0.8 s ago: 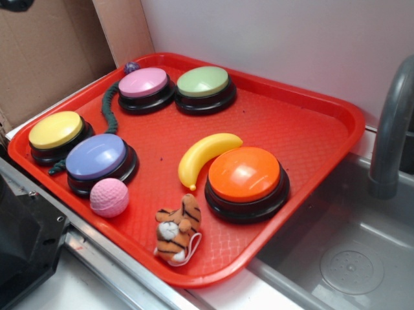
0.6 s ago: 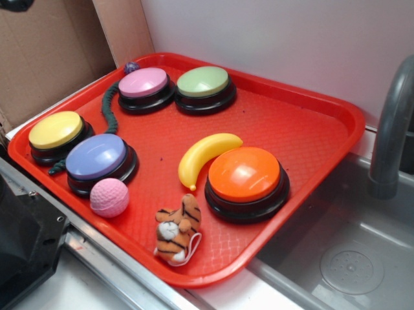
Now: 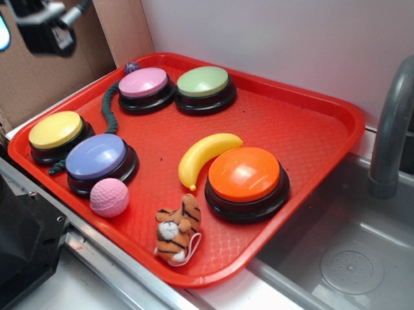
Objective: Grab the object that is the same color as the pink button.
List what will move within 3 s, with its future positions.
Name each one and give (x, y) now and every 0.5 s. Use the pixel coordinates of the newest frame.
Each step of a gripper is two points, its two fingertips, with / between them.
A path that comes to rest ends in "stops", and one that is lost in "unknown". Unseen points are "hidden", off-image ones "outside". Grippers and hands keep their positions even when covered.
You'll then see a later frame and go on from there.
pink dimpled ball: (109, 198) (109, 198) (109, 198) (109, 199) (105, 184) (99, 127) (92, 43)
robot's right gripper: (7, 51)/(56, 55) (46, 132)/(107, 135) (76, 181)/(133, 185) (94, 209)/(146, 213) (97, 204)/(134, 206) (91, 132)/(121, 135) (85, 50)/(112, 55)

